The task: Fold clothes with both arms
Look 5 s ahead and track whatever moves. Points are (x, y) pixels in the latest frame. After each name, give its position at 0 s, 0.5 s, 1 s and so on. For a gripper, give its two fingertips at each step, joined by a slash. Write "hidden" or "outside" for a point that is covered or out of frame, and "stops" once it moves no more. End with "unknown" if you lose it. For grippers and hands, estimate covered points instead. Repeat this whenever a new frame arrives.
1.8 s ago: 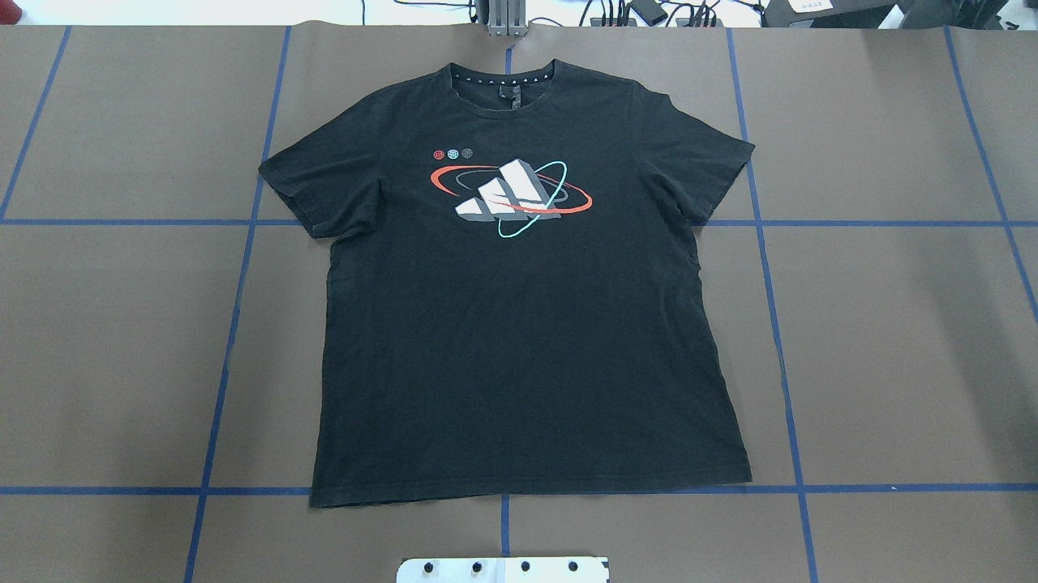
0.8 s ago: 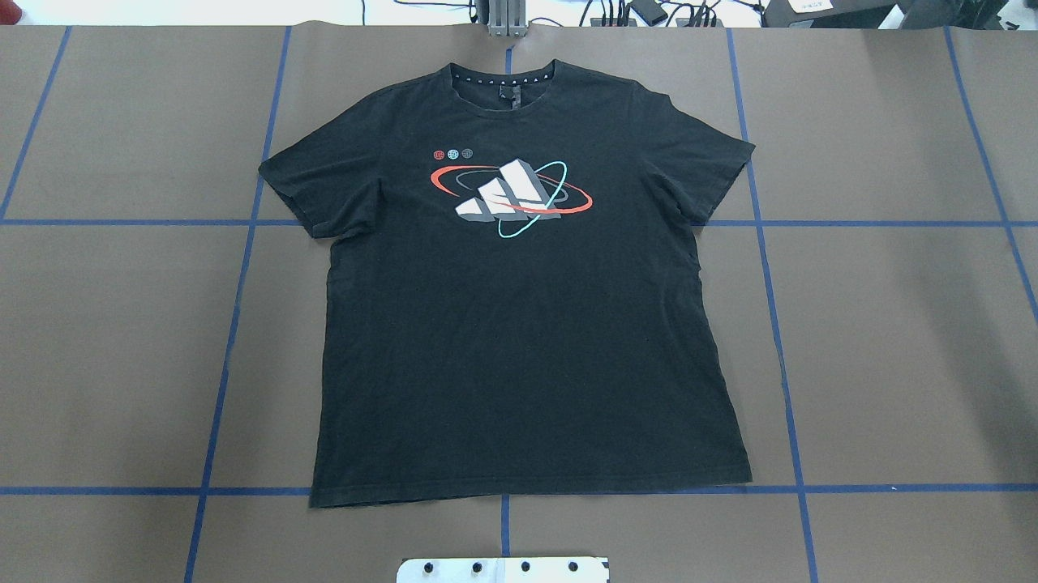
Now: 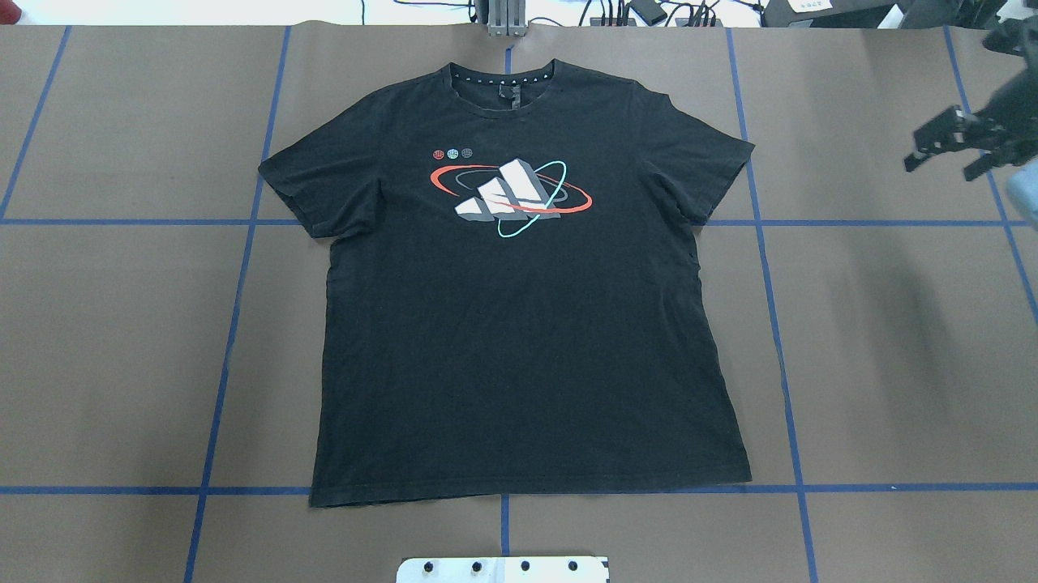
robot's right gripper: (840, 150)/(895, 161) (763, 124)/(814, 134) (732, 120)/(777, 137) (721, 137)/(760, 151) (725, 139)/(760, 151) (731, 140)/(761, 152) (747, 147)/(748, 147) (732, 124)/(732, 124) (667, 113)/(667, 113) (613, 129)/(613, 130) (597, 141)/(598, 141)

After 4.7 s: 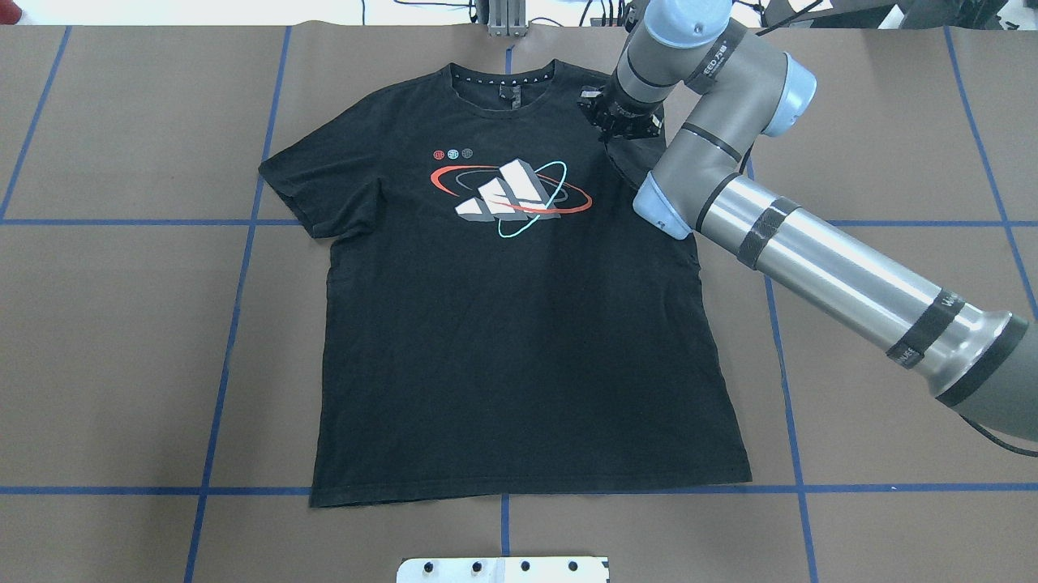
robot's left gripper: outside outside outside outside/(41, 148) (161, 128)/(206, 138) (229, 160)/(267, 168) (249, 163)/(279, 168) (249, 159)/(278, 165) (253, 163)/(278, 168) (259, 165)/(274, 168) (268, 164)/(268, 164)
robot's right gripper: (604, 138)/(604, 138) (595, 141)/(595, 141) (583, 136)/(592, 139) (544, 124)/(587, 143) (572, 166)/(624, 194) (602, 204)/(656, 232) (612, 211)/(665, 238) stops

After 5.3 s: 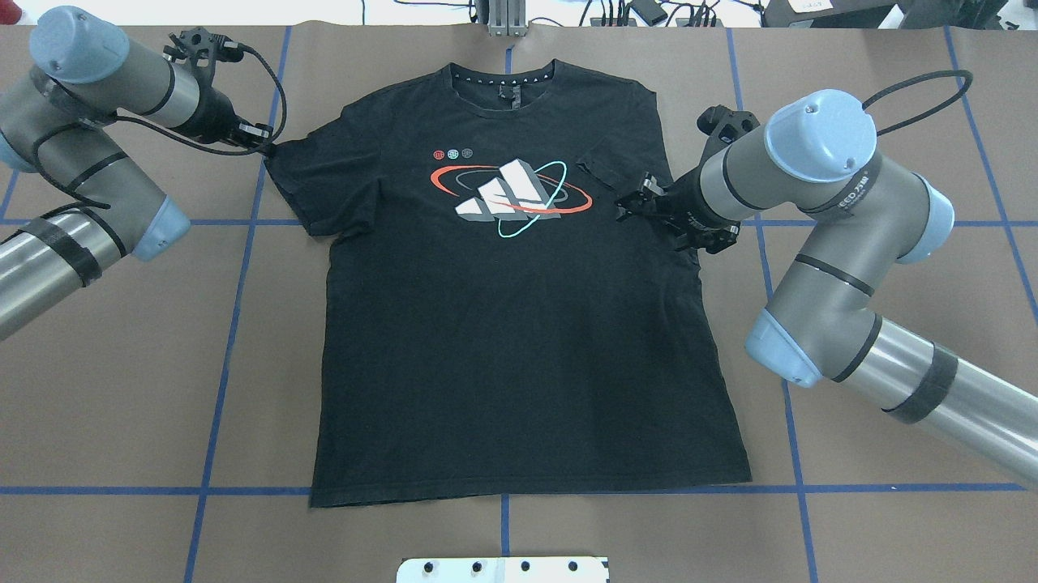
robot's left gripper: (274, 154)/(274, 154) (325, 137)/(325, 137) (407, 139)/(407, 139) (412, 134)/(412, 134) (414, 129)/(414, 129) (404, 127)/(434, 121) (369, 162)/(412, 152) (319, 196)/(362, 186) (303, 204)/(346, 193) stops
robot's right gripper: (623, 218)/(676, 245) (707, 215)/(760, 242) (767, 219)/(822, 243) (776, 221)/(831, 244) (777, 221)/(832, 243) (777, 219)/(832, 241) (751, 253)/(804, 287) (737, 347)/(789, 386) (730, 405)/(783, 442) (725, 440)/(777, 472) (722, 457)/(773, 488)

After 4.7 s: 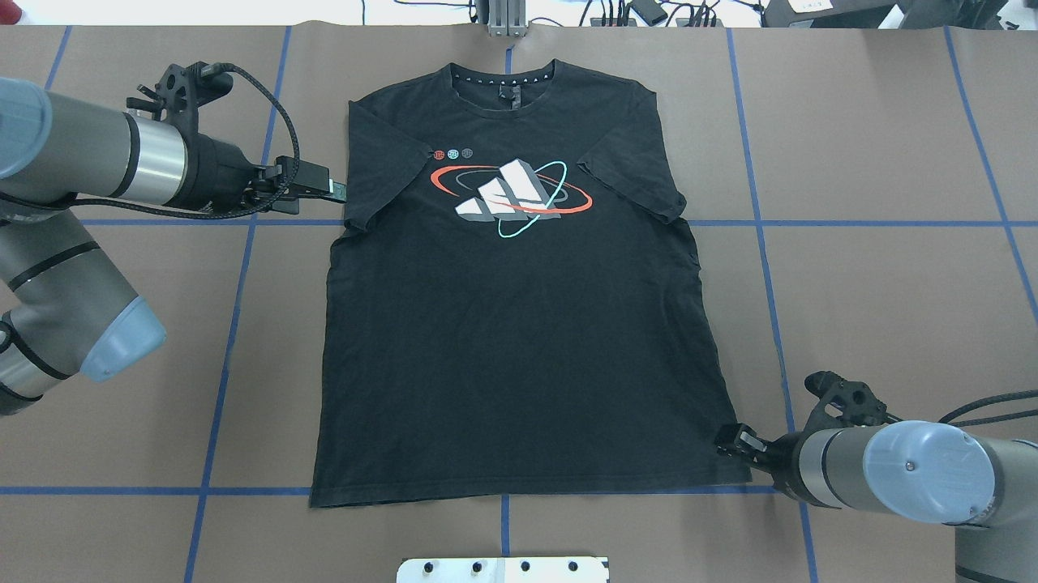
black printed T-shirt: (519, 295) (519, 295) (519, 295) (519, 295) (524, 305) (528, 314) stops
robot's left gripper: (301, 205)/(344, 194) (299, 206)/(343, 195) (299, 206)/(342, 195) (294, 209)/(339, 197) (251, 272)/(299, 252) (252, 355)/(301, 330) (277, 435)/(328, 410) (288, 485)/(333, 465) (291, 504)/(331, 487) (303, 506)/(325, 497) (314, 500)/(315, 500)
robot's right gripper: (724, 448)/(775, 479) (721, 464)/(773, 494) (728, 471)/(762, 491) (744, 481)/(745, 482) (757, 508)/(758, 508) (753, 530)/(753, 531) stops

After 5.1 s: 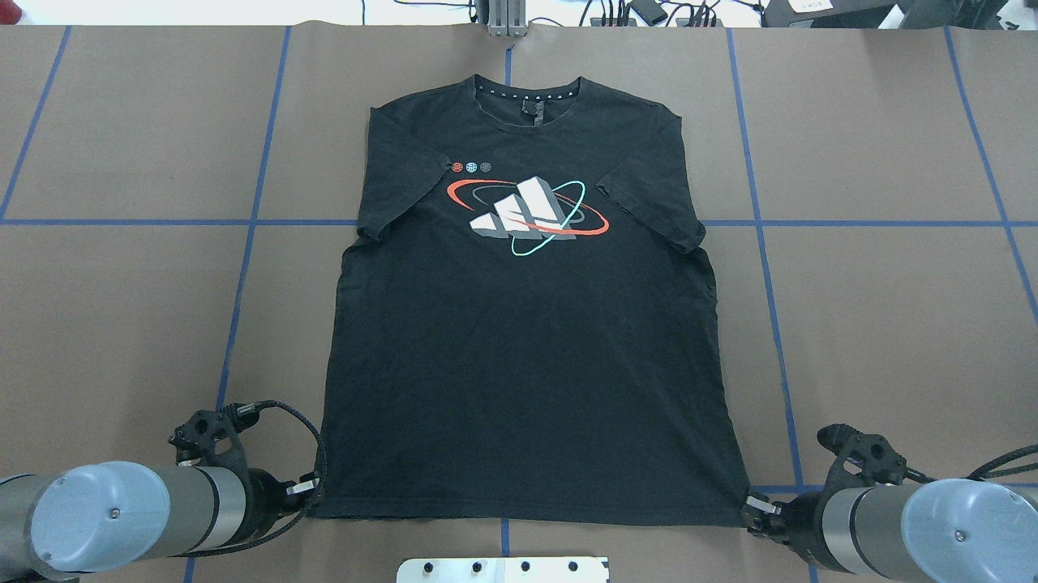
robot's left gripper: (315, 498)/(315, 498) (313, 502)/(313, 502) (292, 519)/(329, 504) (304, 520)/(339, 506) (305, 519)/(335, 507) (306, 518)/(332, 508) (307, 516)/(329, 508) (319, 509)/(319, 509) (302, 511)/(303, 511) (284, 497)/(285, 497) (315, 372)/(316, 371)
robot's right gripper: (754, 526)/(755, 527) (763, 528)/(764, 529) (765, 530)/(765, 530) (766, 530)/(766, 530) (766, 530)/(766, 530) (766, 530)/(767, 530) (767, 529)/(767, 530) (767, 529)/(767, 529) (771, 530)/(771, 530) (791, 504)/(792, 505) (766, 405)/(766, 406)

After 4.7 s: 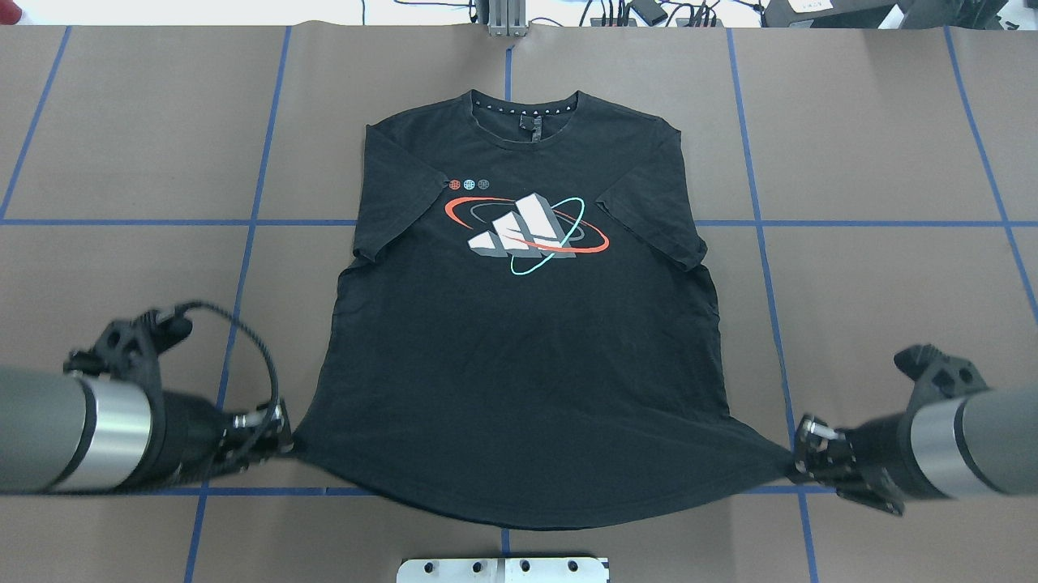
black printed T-shirt: (529, 324) (527, 276) (524, 236) (522, 221) (520, 215) (518, 209) stops
robot's left gripper: (299, 449)/(300, 449) (325, 319)/(326, 318) (315, 228)/(315, 227) (306, 192)/(307, 192) (329, 156)/(330, 156) (333, 137)/(334, 136) (328, 133)/(329, 132) (321, 126)/(340, 116) (326, 119)/(346, 108) stops
robot's right gripper: (791, 473)/(791, 473) (741, 337)/(741, 338) (735, 210)/(735, 211) (735, 159)/(736, 159) (718, 144)/(718, 144) (712, 135)/(712, 136) (708, 132)/(710, 133) (674, 117)/(714, 145) (686, 194)/(726, 232) (683, 268)/(723, 305) (682, 288)/(720, 322)

